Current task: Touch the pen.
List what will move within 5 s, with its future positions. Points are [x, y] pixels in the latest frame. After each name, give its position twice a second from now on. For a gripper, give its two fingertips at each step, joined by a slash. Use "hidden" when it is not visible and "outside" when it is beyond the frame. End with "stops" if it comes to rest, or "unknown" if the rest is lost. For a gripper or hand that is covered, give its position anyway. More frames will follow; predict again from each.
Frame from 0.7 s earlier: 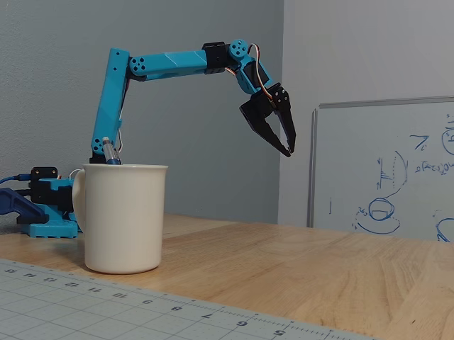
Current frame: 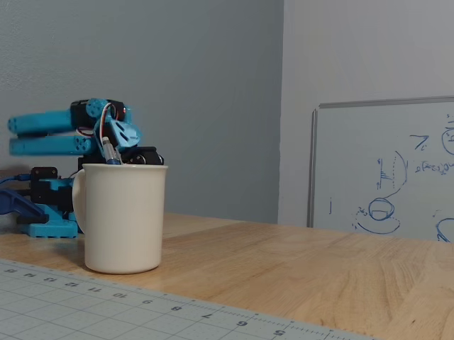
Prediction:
black robot gripper: [157, 219]/[161, 217] [158, 220]/[162, 218] [159, 221]/[163, 219] [159, 221]/[163, 219] [159, 217]/[163, 215] [164, 194]/[168, 192] [173, 168]/[177, 166] [183, 141]/[186, 139] [173, 135]/[176, 133] [149, 144]/[152, 142] [126, 152]/[129, 150]

